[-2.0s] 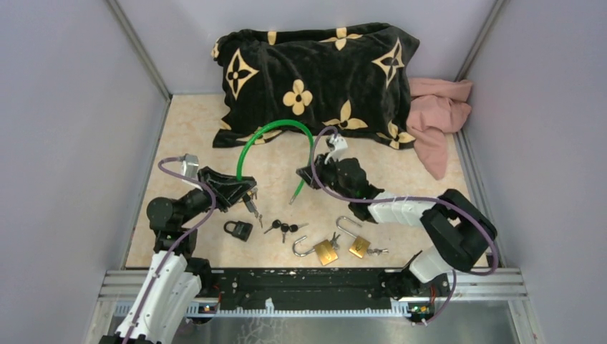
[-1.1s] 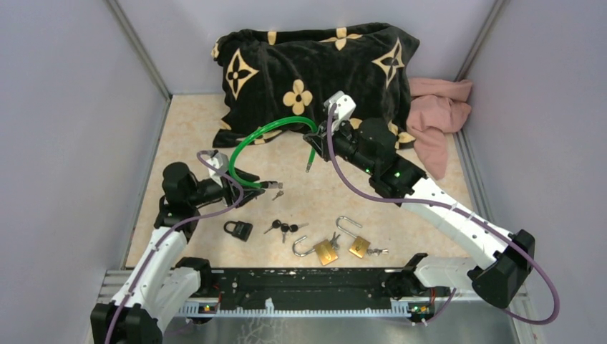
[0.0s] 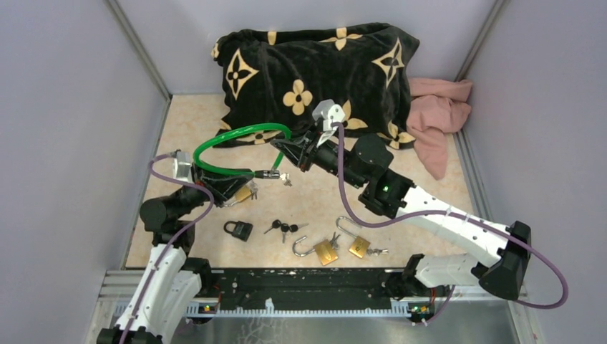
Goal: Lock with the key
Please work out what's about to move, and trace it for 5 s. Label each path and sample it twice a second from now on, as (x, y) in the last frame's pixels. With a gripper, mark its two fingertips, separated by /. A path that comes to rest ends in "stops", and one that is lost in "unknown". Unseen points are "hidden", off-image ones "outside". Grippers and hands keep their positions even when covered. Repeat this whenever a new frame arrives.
green cable lock: (242, 151) (233, 150) (233, 148) (229, 147) (226, 147) (221, 146) (213, 149) (203, 148) (200, 154) (197, 154) (202, 159)
small silver keys: (286, 180) (285, 181) (283, 179) (283, 178) (280, 176) (277, 175) (269, 177) (263, 179) (264, 179) (257, 177) (264, 181)
robot's left gripper: (250, 170)/(250, 172) (247, 172)/(248, 173) (246, 170)/(246, 172) (245, 170)/(246, 171) (243, 169)/(244, 170) (240, 166)/(241, 167) (235, 160)/(237, 165) (236, 161)/(237, 166) (240, 166)/(243, 178) (236, 162)/(240, 173) (236, 162)/(240, 173)
robot's right gripper: (272, 139)/(274, 137) (265, 136)/(267, 133) (265, 131)/(267, 128) (262, 132)/(264, 129) (259, 135)/(261, 132) (254, 136)/(256, 134) (243, 141)/(245, 139) (230, 143)/(232, 141) (223, 144)/(224, 141) (222, 146)/(223, 143) (228, 150)/(230, 147)

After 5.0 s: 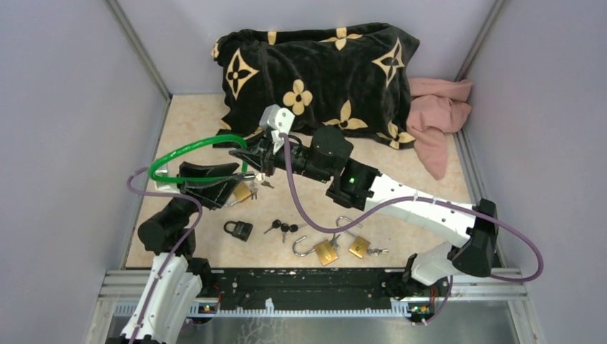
green cable lock: (202, 160) (207, 163) (209, 163) (209, 163) (201, 163) (191, 175) (189, 169) stops
small silver keys: (265, 181) (267, 179) (268, 179) (268, 179) (261, 177) (254, 175) stops
robot's left gripper: (237, 163)/(241, 173) (246, 168)/(251, 181) (246, 168)/(247, 172) (245, 168)/(246, 174) (237, 167)/(238, 172) (230, 165)/(231, 171) stops
robot's right gripper: (229, 150)/(231, 147) (236, 151)/(237, 147) (237, 150)/(239, 146) (233, 151)/(234, 147) (224, 149)/(225, 145) (215, 173)/(218, 157) (216, 192)/(222, 153) (256, 180)/(263, 151) (254, 176)/(256, 164) (250, 176)/(251, 171) (250, 174)/(251, 173)

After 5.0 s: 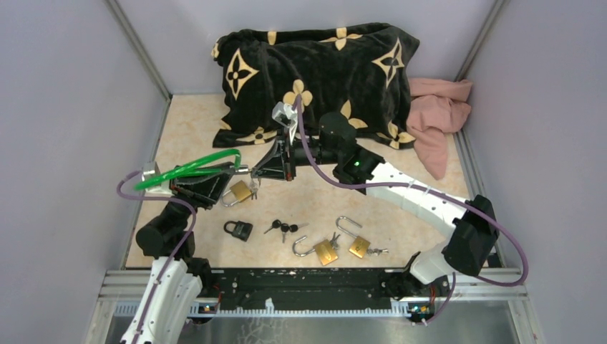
green cable lock: (191, 169) (194, 154) (194, 155) (193, 168) (193, 169) (196, 168) (197, 165) (196, 158) (198, 162) stops
robot's right gripper: (251, 174)/(251, 173) (250, 170)/(251, 169) (250, 168)/(250, 166) (249, 164)/(249, 162) (248, 172)/(248, 157) (249, 190)/(252, 151) (238, 160)/(240, 152) (237, 154)/(237, 152) (236, 162)/(239, 148) (261, 190)/(266, 158) (252, 176)/(255, 161)

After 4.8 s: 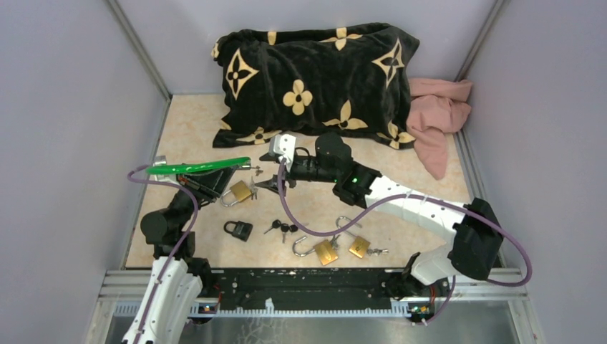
green cable lock: (199, 166) (199, 165) (204, 162) (205, 155) (206, 149) (205, 150) (204, 151) (210, 144) (256, 147) (306, 173) (313, 175)
small silver keys: (258, 171) (257, 170) (268, 172) (292, 177) (310, 179) stops
robot's left gripper: (233, 160)/(234, 162) (233, 159)/(234, 161) (234, 161)/(236, 163) (231, 158)/(233, 160) (230, 161)/(232, 161) (228, 160)/(230, 160) (228, 161)/(230, 161) (228, 160)/(230, 161) (217, 160)/(228, 159) stops
robot's right gripper: (255, 183)/(259, 160) (250, 167)/(251, 164) (273, 170)/(274, 169) (305, 160)/(305, 159) (305, 177)/(306, 177) (283, 169)/(299, 151) (246, 155)/(257, 121) (238, 130)/(239, 129) (294, 118)/(295, 117) (328, 166)/(329, 166) (333, 158)/(345, 158)

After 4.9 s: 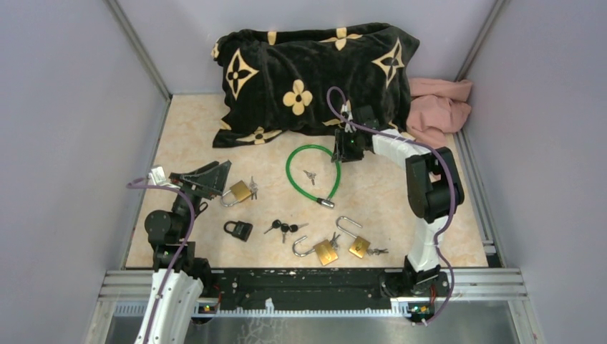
large brass padlock: (319, 251) (319, 251) (319, 251) (318, 250) (317, 249) (317, 237) (317, 232) (317, 231) (311, 226) (303, 211) (298, 213)
robot's left gripper: (216, 161)/(227, 160) (216, 162)/(228, 162) (218, 162)/(231, 165) (219, 162)/(232, 166) (235, 158)/(253, 173) (293, 228)/(284, 252) (303, 222)/(299, 238) (307, 232)/(307, 232) (304, 230)/(304, 230) (292, 215)/(292, 215) (282, 216)/(282, 216)
robot's right gripper: (333, 161)/(342, 161) (328, 175)/(344, 168) (315, 255)/(339, 239) (317, 262)/(338, 252) (320, 258)/(333, 253) (318, 243)/(330, 242) (320, 243)/(331, 241) (321, 242)/(332, 240) (311, 240)/(332, 234) (317, 227)/(330, 210) (304, 221)/(308, 195)

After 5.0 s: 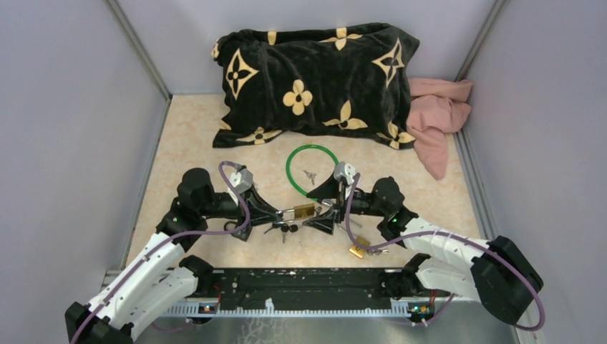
large brass padlock: (298, 213) (299, 212) (298, 211) (298, 207) (297, 206) (295, 203) (294, 197) (291, 187) (289, 179) (283, 172) (273, 162)
robot's left gripper: (282, 216)/(282, 216) (283, 216)/(283, 216) (283, 215)/(283, 215) (281, 211)/(282, 221) (281, 207)/(281, 212) (282, 208)/(282, 208) (283, 203)/(283, 203) (280, 185)/(280, 185) (281, 180)/(281, 180) (279, 171)/(279, 171) (267, 159)/(267, 159)
robot's right gripper: (303, 220)/(307, 195) (296, 220)/(295, 205) (295, 216)/(295, 212) (297, 211)/(297, 208) (297, 209)/(297, 206) (296, 208)/(296, 205) (289, 201)/(289, 197) (283, 188)/(285, 185) (280, 187)/(282, 184) (277, 178)/(279, 176) (265, 166)/(267, 164)

